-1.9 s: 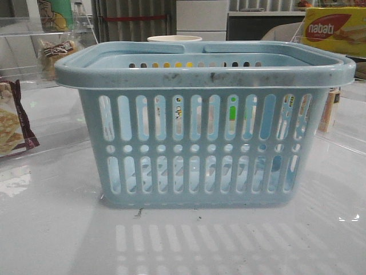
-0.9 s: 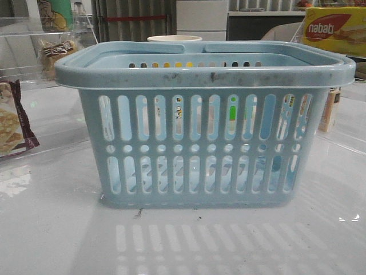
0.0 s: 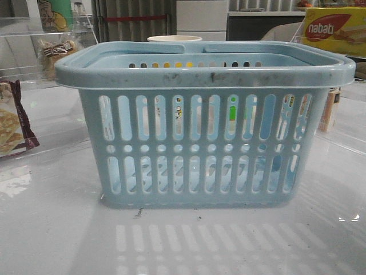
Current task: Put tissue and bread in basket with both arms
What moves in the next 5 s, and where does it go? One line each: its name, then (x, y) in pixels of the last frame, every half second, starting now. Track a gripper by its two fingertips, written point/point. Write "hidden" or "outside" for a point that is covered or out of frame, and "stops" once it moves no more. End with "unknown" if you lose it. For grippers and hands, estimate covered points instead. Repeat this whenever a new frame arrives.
black tissue pack: hidden hidden hidden hidden hidden hidden hidden (217, 96) (221, 173) stops
right gripper: outside outside outside outside outside outside outside (208, 42)/(237, 42) (206, 23)/(243, 22) outside outside

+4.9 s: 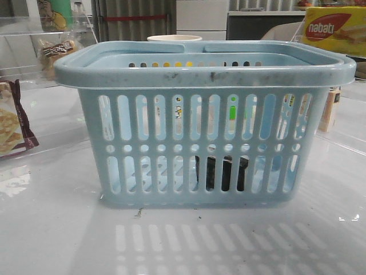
bread in clear wrapper: (59, 57) (59, 57) (59, 57) hidden hidden hidden hidden hidden (172, 147) stops
left gripper: outside (15, 29)/(65, 34) (26, 51)/(69, 52) outside outside outside outside outside outside outside outside

